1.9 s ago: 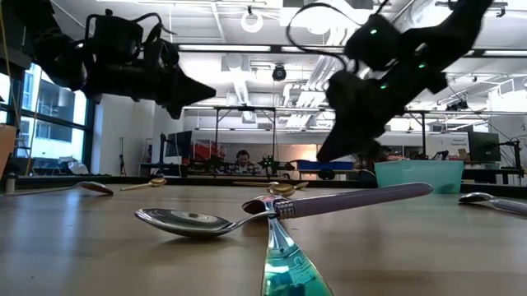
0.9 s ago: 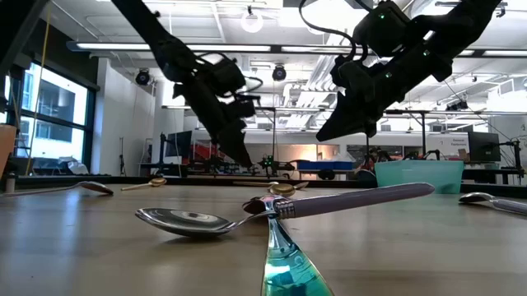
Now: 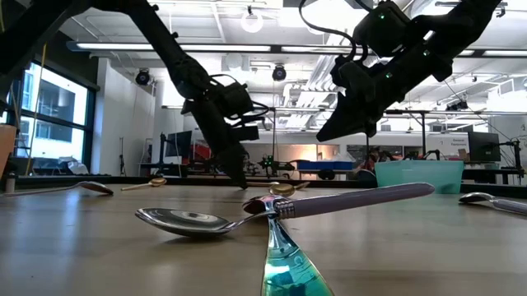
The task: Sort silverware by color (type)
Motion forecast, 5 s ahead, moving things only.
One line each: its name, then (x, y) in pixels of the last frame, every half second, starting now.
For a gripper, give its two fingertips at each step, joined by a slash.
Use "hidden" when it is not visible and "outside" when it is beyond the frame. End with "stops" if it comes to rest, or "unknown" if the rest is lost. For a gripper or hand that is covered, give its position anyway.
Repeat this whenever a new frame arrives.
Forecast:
small gold spoon: (274, 185) (267, 166) (278, 107) (287, 73) (286, 62) (348, 67) hidden hidden hidden hidden hidden
robot's left gripper: (243, 187)/(243, 187) (247, 167)/(247, 167) (268, 113)/(268, 113) (275, 91)/(275, 91) (275, 93)/(275, 89) (257, 114)/(257, 114) (252, 110)/(252, 110) (253, 110)/(253, 110) (253, 111)/(253, 111) (253, 111)/(253, 111) (250, 118)/(250, 118)
robot's right gripper: (317, 139)/(317, 139) (318, 139)/(318, 139) (292, 98)/(296, 103) (285, 59)/(290, 68) (281, 53)/(281, 53) (346, 75)/(346, 75) (401, 129)/(401, 129) (412, 165)/(412, 165) (403, 148)/(407, 148) (383, 109)/(384, 109) (304, 72)/(304, 72)

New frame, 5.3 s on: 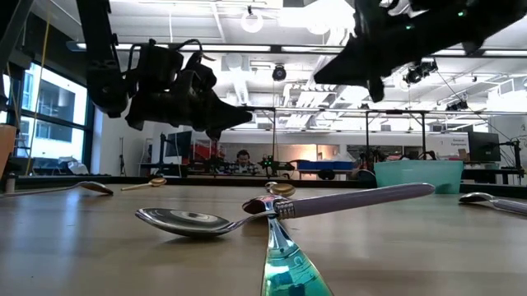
purple-handled silver spoon: (285, 210) (285, 210) (285, 210) (285, 210) (285, 210) (285, 210) (282, 207) (262, 179) (220, 96) (183, 71) (159, 63)
iridescent teal spoon: (284, 252) (284, 252) (284, 252) (284, 252) (284, 252) (284, 252) (280, 250) (263, 246) stops
robot's left gripper: (252, 116)/(252, 116) (252, 131)/(252, 131) (251, 155)/(251, 155) (259, 88)/(259, 88) (224, 94)/(224, 94) (164, 128)/(164, 128) (142, 138)/(142, 138) (133, 128)/(133, 128) (201, 48)/(197, 33) (202, 74)/(194, 56) (180, 85)/(178, 82)
robot's right gripper: (315, 78)/(315, 79) (319, 41)/(319, 41) (337, 52)/(337, 52) (320, 24)/(319, 33) outside (352, 61)/(353, 72) (392, 220)/(377, 219) (382, 207)/(378, 208) (287, 115)/(287, 118) (239, 86)/(240, 89) (234, 77)/(237, 88)

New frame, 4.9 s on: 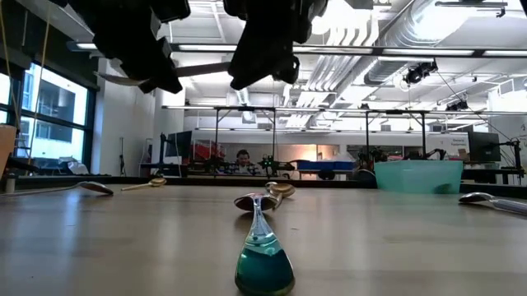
purple-handled silver spoon: (173, 73) (103, 21) hidden hidden hidden hidden hidden hidden hidden hidden hidden
small gold spoon: (280, 195) (280, 195) (280, 195) (280, 195) (280, 195) (280, 195) (281, 197) (307, 155) (367, 130) hidden hidden
robot's left gripper: (180, 90)/(178, 88) (92, 35)/(90, 30) outside outside outside outside (53, 18)/(53, 18) (92, 49)/(92, 49) (122, 81)/(124, 76) (131, 98)/(134, 94) (97, 141)/(103, 137)
robot's right gripper: (233, 80)/(235, 86) (272, 37)/(274, 47) (283, 31)/(284, 32) (289, 33)/(289, 33) (298, 57)/(300, 58) (267, 152)/(286, 156) (270, 202)/(278, 203) (290, 170)/(290, 170) (380, 117)/(380, 117) (403, 155)/(403, 155) (408, 169)/(411, 168)

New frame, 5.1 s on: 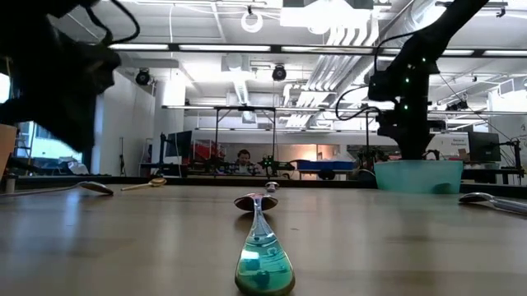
iridescent metal spoon: (58, 189) (62, 181) (66, 173) (150, 74) hidden hidden hidden hidden hidden hidden hidden
robot's left gripper: (84, 152)/(91, 148) (63, 185)/(75, 184) (84, 196)/(87, 196) (186, 81)/(186, 81) outside outside outside outside (249, 1)/outside (249, 11)/outside (249, 16)/(248, 4)
robot's right gripper: (408, 165)/(414, 163) (382, 115)/(387, 116) (373, 78)/(374, 79) (335, 19)/(336, 22) outside outside outside outside outside outside outside

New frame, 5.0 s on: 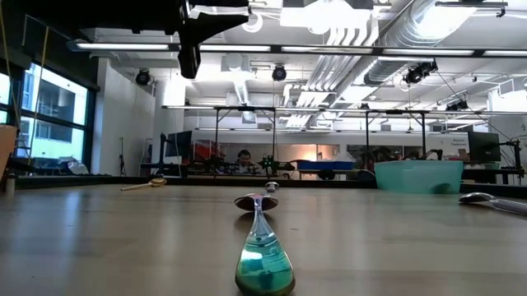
purple-handled silver spoon: (499, 204) (499, 204) (499, 204) (499, 204) (500, 204) (478, 203) (354, 201) (309, 197) (317, 198) (356, 199) (360, 199)
robot's left gripper: (249, 16)/(248, 4) (247, 23)/(247, 11) (219, 56)/(220, 50) (196, 71)/(196, 71) (183, 84)/(183, 84) (185, 91)/(185, 91) (193, 87)/(194, 75) (248, 104)/(253, 87) (305, 170)/(317, 160) (306, 198)/(319, 193) (304, 194)/(325, 179)
robot's right gripper: outside outside outside (464, 122)/(496, 125) (476, 199)/(501, 203) (488, 214)/(490, 215) (353, 142)/(353, 142) (345, 118)/(345, 118) (388, 85)/(388, 85) (391, 73)/(391, 73) (394, 126)/(394, 126)

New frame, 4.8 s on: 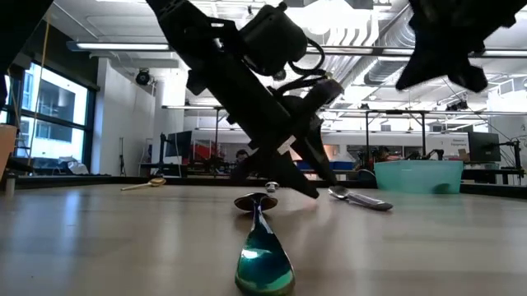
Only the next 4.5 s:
purple-handled silver spoon: (360, 199) (360, 199) (346, 198) (333, 197) (333, 197) (321, 197) (302, 196) (282, 196) (257, 194) (232, 193)
robot's left gripper: (318, 195)/(334, 184) (287, 183)/(307, 171) (272, 187)/(286, 173) (302, 152)/(317, 135) (325, 158)/(344, 144) (326, 193)/(351, 182) (310, 214)/(323, 212) (280, 214)/(281, 214) (254, 185)/(254, 185) (249, 170)/(250, 170)
robot's right gripper: (396, 89)/(396, 89) (380, 171)/(380, 171) (347, 206)/(347, 206) (355, 112)/(355, 112) (399, 70)/(399, 70) (400, 69)/(400, 69) (398, 70)/(398, 70) (397, 69)/(397, 69) stops

